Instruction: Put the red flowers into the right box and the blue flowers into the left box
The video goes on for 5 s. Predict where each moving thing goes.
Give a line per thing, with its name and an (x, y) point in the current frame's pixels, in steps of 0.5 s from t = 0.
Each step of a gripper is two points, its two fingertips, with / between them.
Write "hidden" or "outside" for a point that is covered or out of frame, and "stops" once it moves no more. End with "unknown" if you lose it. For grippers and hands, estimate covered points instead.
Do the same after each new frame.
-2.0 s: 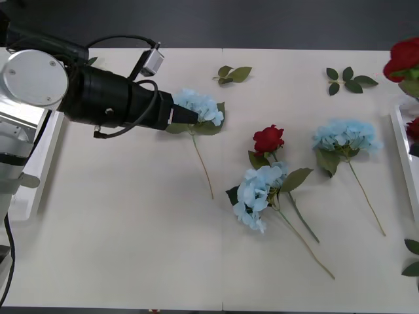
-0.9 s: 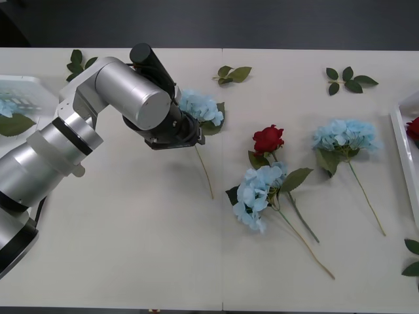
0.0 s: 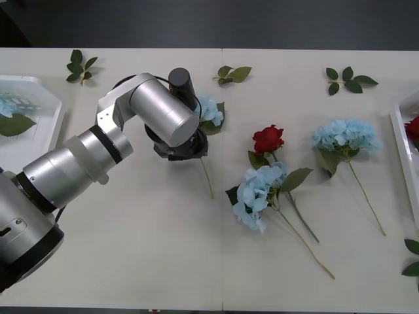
blue hydrangea: (198, 123) (198, 123) (197, 125) (170, 107) (137, 86) (100, 71) (49, 85) (8, 99) (10, 118) (18, 132) (24, 139)
blue hydrangea: (345, 152) (345, 152) (345, 152) (345, 152) (344, 152) (343, 151) (340, 150) (340, 142) (354, 108) (339, 74) (287, 46)
robot's left gripper: (205, 152)/(172, 152) (212, 157)/(179, 157) (199, 155)/(188, 155) (191, 142)/(191, 142) (165, 119)/(165, 119) (77, 101)/(76, 101) (4, 104)/(4, 104) outside outside outside (16, 156)/outside
robot's right gripper: outside outside outside (385, 173)/(413, 163) (350, 171)/(376, 165) (339, 180)/(363, 174) (348, 170)/(349, 170) (340, 166)/(340, 166) (357, 128)/(357, 128) (336, 106)/(336, 106) (276, 77)/(276, 77)

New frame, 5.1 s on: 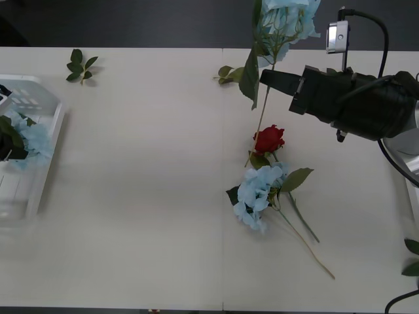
blue hydrangea: (276, 41) (246, 43) (216, 45) (191, 47) (191, 46) (192, 46) (192, 46) (192, 44) (165, 34) (86, 29) (20, 19)
robot's left gripper: (22, 154)/outside (35, 155)/(14, 138) (37, 137)/(33, 112) (82, 131)/(87, 105) (143, 152)/(149, 128) (178, 159)/(182, 143) (182, 153)/(182, 153) (182, 152)/(182, 151) (155, 138)/(155, 138) (81, 118)/(81, 118) outside
robot's right gripper: (264, 74)/(264, 74) (196, 75)/(197, 75) (177, 78)/(177, 78) (171, 74)/(171, 74) (171, 74)/(171, 74) (171, 74)/(171, 74) (171, 74)/(171, 74) (167, 74)/(177, 73) (172, 62)/(191, 60) (207, 87)/(220, 76) (242, 139)/(258, 122)

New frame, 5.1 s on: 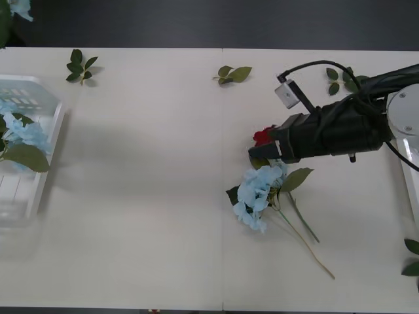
blue hydrangea: (8, 16) hidden hidden (2, 94) (3, 104) (4, 106) (4, 108) hidden hidden hidden hidden
blue hydrangea: (268, 200) (268, 200) (268, 200) (267, 200) (266, 199) (266, 199) (266, 198) (266, 198) (266, 198) (292, 170) (316, 162)
red rose: (274, 161) (274, 161) (274, 161) (274, 161) (274, 161) (274, 161) (274, 161) (276, 162) (276, 162) (314, 135) (342, 133)
robot's left gripper: outside outside outside outside outside outside outside (47, 136)/(42, 99) (77, 135)/(76, 98) (81, 137)/(81, 101) (79, 139)/(80, 104)
robot's right gripper: (250, 152)/(267, 135) (299, 171)/(321, 150) (291, 172)/(316, 152) (280, 171)/(305, 153) (271, 166)/(297, 150) (272, 167)/(298, 151) (267, 168)/(287, 157) (276, 163)/(279, 162) (278, 163)/(278, 163) (310, 138)/(311, 138) (357, 127)/(359, 126)

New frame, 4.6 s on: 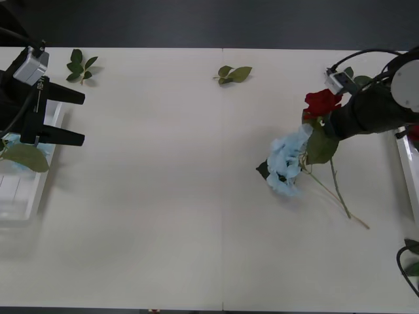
blue hydrangea: (299, 163) (320, 161) (329, 161) stops
red rose: (324, 128) (347, 135) (357, 138) (357, 138) stops
robot's right gripper: (326, 130)/(326, 130) (356, 128)/(363, 126) (350, 136)/(381, 126) (360, 141)/(392, 139) (378, 126)/(413, 133) (373, 128)/(410, 130) (352, 131)/(386, 132) (348, 137)/(382, 136) (350, 138)/(382, 137) (343, 142)/(374, 140) (352, 141)/(361, 140)

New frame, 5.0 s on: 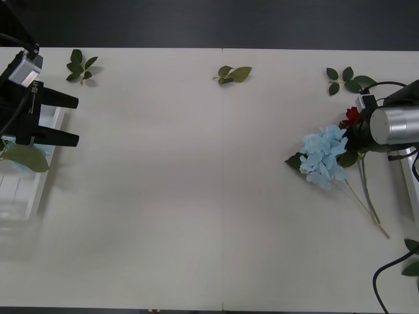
blue hydrangea: (329, 162) (327, 162) (335, 153) (334, 148) (343, 161) (346, 167) (346, 167) (346, 167) (346, 167) (346, 167) (344, 169)
red rose: (359, 140) (354, 139) (375, 122) (371, 110) (364, 133) (361, 142) stops
robot's right gripper: (352, 141)/(361, 140) (352, 140)/(352, 140) (371, 124)/(372, 124) (366, 112)/(366, 112) (355, 113)/(364, 118) (360, 117)/(380, 118) (378, 116)/(406, 125) (369, 127)/(405, 132) (363, 130)/(398, 135) (353, 140)/(388, 141) (344, 145)/(378, 145)

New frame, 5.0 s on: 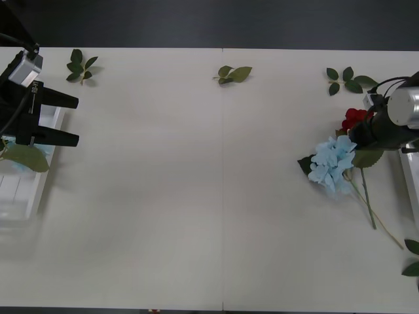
blue hydrangea: (344, 169) (340, 174) (344, 171) (367, 151) (367, 148) (356, 158) (359, 159) stops
red rose: (360, 143) (359, 144) (365, 140) (392, 119) (392, 116) (375, 126) (376, 131) (381, 132) stops
robot's right gripper: (344, 145)/(378, 145) (353, 147)/(362, 146) (356, 145)/(358, 145) (381, 128)/(383, 128) (403, 113)/(405, 112) (363, 134)/(365, 135) (361, 121)/(389, 120) (375, 128)/(404, 130) (396, 131)/outside (383, 143)/outside (378, 149)/(418, 155)

